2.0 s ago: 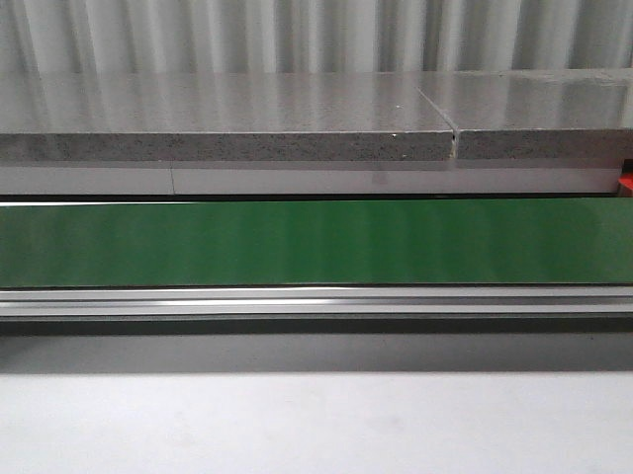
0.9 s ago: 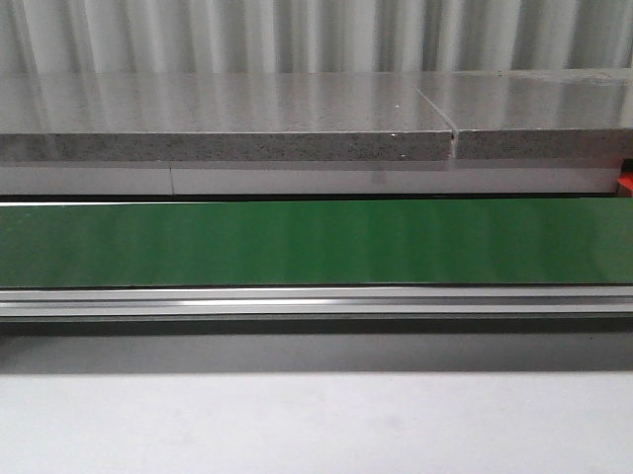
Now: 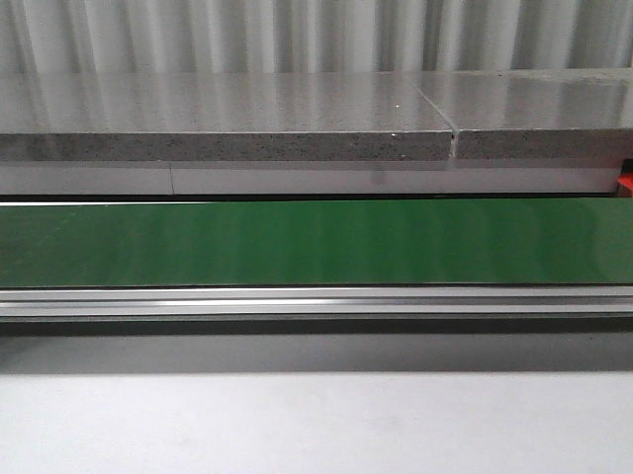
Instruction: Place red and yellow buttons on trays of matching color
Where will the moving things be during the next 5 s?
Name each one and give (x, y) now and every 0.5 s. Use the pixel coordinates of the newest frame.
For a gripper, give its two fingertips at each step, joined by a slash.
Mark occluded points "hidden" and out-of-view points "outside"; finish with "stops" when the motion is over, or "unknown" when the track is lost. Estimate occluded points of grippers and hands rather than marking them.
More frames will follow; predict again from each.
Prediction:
red mushroom push button: hidden hidden hidden hidden hidden (2, 235) (8, 221) (24, 210) (49, 209) (77, 209) (107, 209)

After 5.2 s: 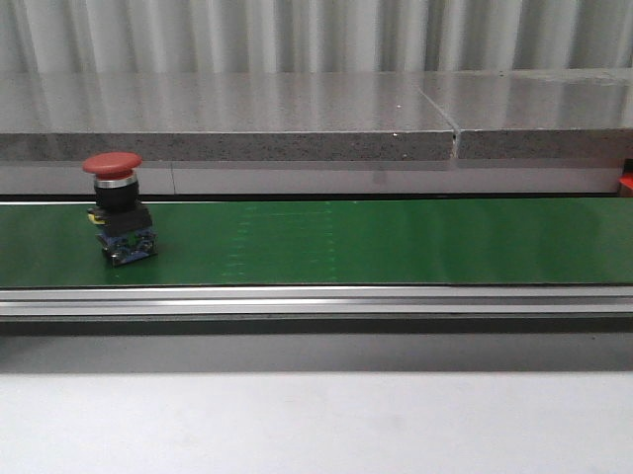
red mushroom push button: (120, 208) (147, 208) (179, 208) (209, 208) (238, 207) (267, 207) (297, 207) (325, 207) (356, 206) (384, 205) (416, 180)
yellow mushroom push button: hidden hidden hidden hidden (3, 235) (11, 222) (27, 212) (49, 212) (79, 211) (112, 211) (140, 210)
robot's right gripper: outside outside outside outside outside outside outside (539, 1)/(603, 6) (407, 110)/(459, 109) (375, 175)/(421, 169) (371, 172)/(403, 167)

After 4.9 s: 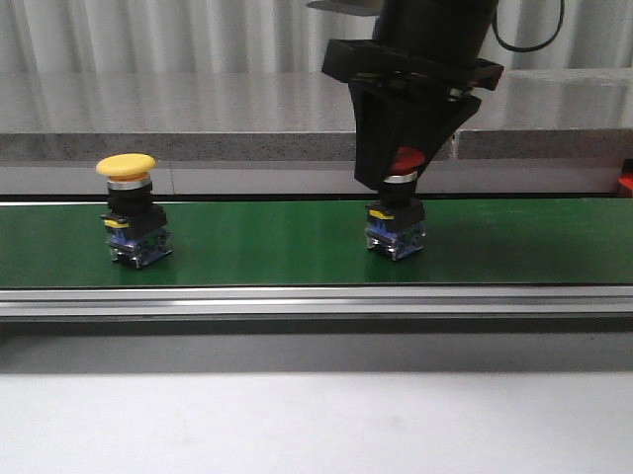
red mushroom push button: (397, 202) (493, 89) hidden hidden hidden hidden hidden hidden hidden hidden hidden
yellow mushroom push button: (135, 210) (164, 210) (197, 209) (227, 209) (260, 209) (293, 209) (325, 209) (357, 208) (388, 208) (419, 208) (449, 204)
robot's right gripper: (371, 173)/(403, 168) (472, 57)/(506, 58) outside outside outside outside outside outside outside outside (523, 160)/(584, 170)

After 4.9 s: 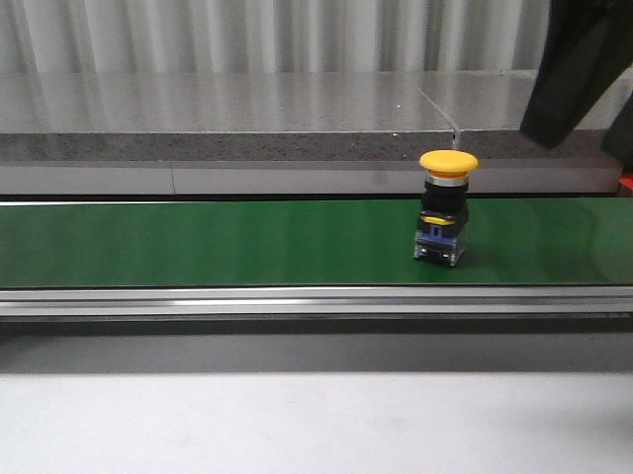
yellow mushroom push button: (444, 207) (469, 189) (494, 171) (592, 114) hidden hidden hidden hidden hidden hidden hidden
robot's right gripper: (558, 124)/(624, 140) (440, 191)/(494, 191) (458, 181)/(488, 179) (530, 76)/(565, 76) outside outside outside outside outside outside outside

